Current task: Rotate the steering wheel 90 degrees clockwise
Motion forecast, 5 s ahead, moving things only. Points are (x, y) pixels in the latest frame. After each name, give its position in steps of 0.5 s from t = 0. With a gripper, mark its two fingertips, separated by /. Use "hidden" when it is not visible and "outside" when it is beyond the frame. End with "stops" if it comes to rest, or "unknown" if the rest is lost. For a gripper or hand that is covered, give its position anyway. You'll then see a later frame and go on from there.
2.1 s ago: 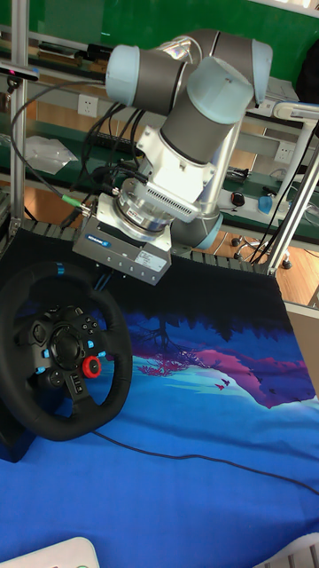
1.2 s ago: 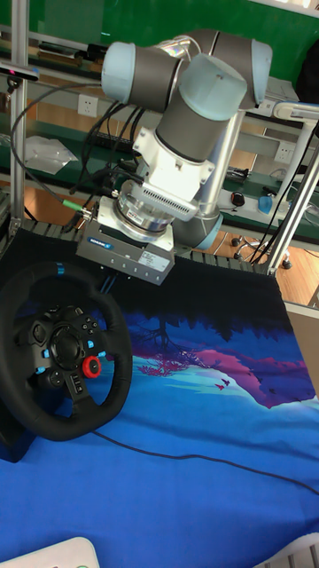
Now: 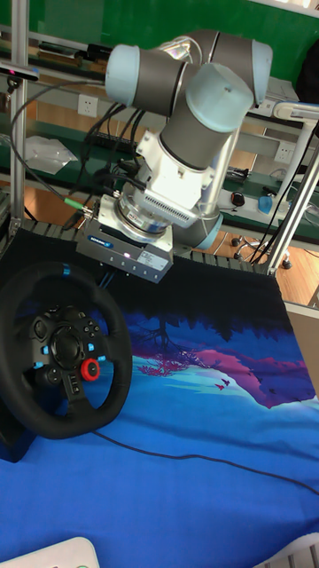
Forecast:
parallel gripper with black and blue fingers: (98, 286)/(103, 288) (96, 280)/(101, 282) (94, 273)/(99, 275) (92, 266)/(97, 268) (75, 260)/(81, 262) (59, 254)/(64, 256) (64, 254)/(69, 256) (84, 257)/(90, 259) (99, 262)/(105, 263) (59, 257)/(64, 259) (44, 262)/(50, 264)

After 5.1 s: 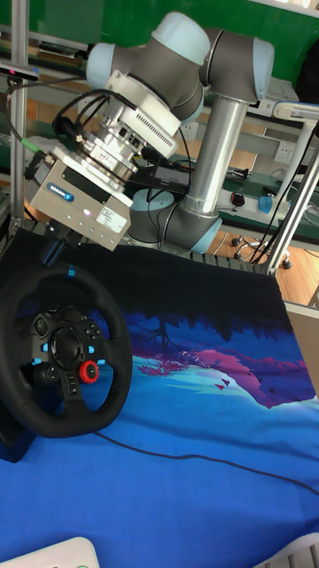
parallel gripper with black and blue fingers: (43, 263)/(48, 266) (66, 274)/(71, 276) (83, 279)/(89, 280) (82, 261)/(88, 263) (70, 250)/(76, 253) (42, 250)/(48, 253) (33, 258)/(39, 261) (24, 267)/(29, 270) (17, 272)/(22, 276) (12, 274)/(18, 278) (8, 276)/(14, 280)

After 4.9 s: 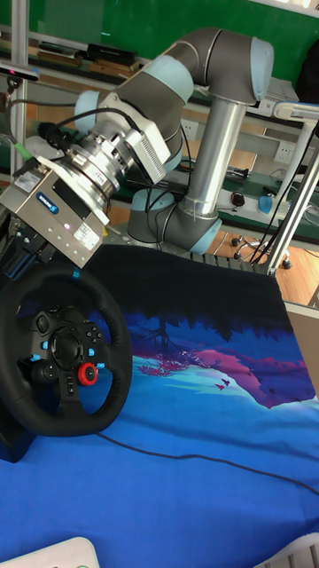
parallel gripper with black and blue fingers: (8, 276)/(14, 280) (12, 275)/(17, 279) (17, 274)/(22, 277) (19, 269)/(24, 272) (16, 258)/(21, 261) (21, 251)/(26, 254) (56, 258)/(61, 261) (90, 266)/(95, 269) (119, 273)/(124, 275) (124, 273)/(130, 275) (127, 267)/(133, 269)

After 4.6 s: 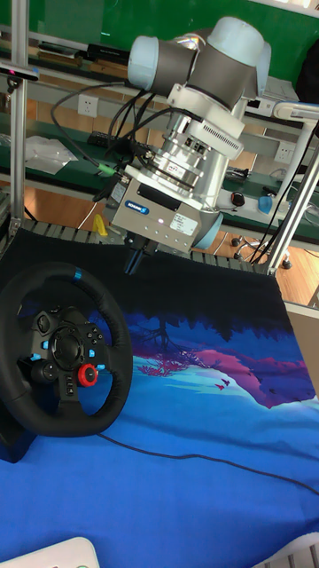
parallel gripper with black and blue fingers: (125, 273)/(131, 275) (128, 266)/(133, 268) (131, 259)/(136, 261) (127, 282)/(132, 283) (121, 312)/(126, 313) (115, 342)/(120, 343) (113, 343)/(118, 344) (111, 344)/(116, 345) (110, 347)/(115, 348) (110, 349)/(116, 350) (113, 347)/(118, 348)

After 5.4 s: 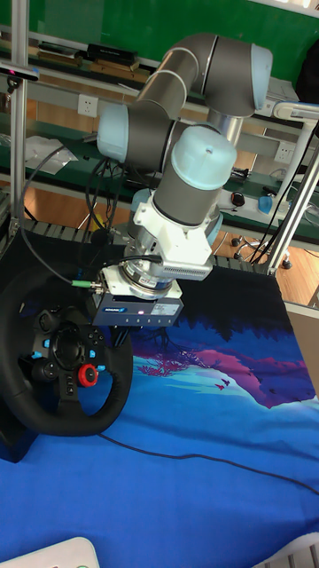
black steering wheel: (64, 350) (64, 350) (64, 351) (64, 351) (64, 350) (65, 350) (62, 352) (59, 355) stops
parallel gripper with black and blue fingers: (114, 346)/(120, 346) (112, 349)/(117, 350) (110, 356)/(116, 356) (110, 356)/(115, 357) (110, 351)/(116, 352) (111, 346)/(117, 347) (109, 350)/(114, 351) (106, 356)/(112, 357) (107, 350)/(113, 351) (108, 344)/(114, 344) (107, 337)/(112, 338)

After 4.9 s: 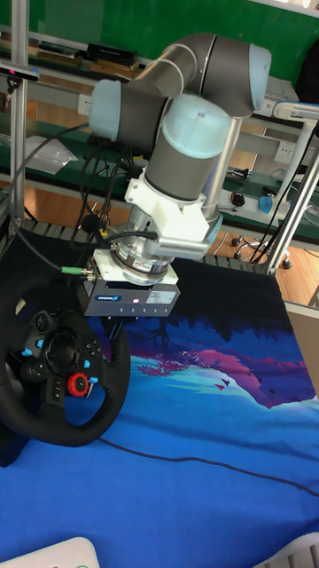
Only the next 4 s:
parallel gripper with black and blue fingers: (109, 339)/(115, 339) (98, 331)/(104, 332) (93, 333)/(99, 333) (89, 336)/(95, 336) (94, 341)/(99, 341) (93, 346)/(98, 347) (91, 344)/(96, 345) (89, 341)/(94, 341) (87, 337)/(92, 338)

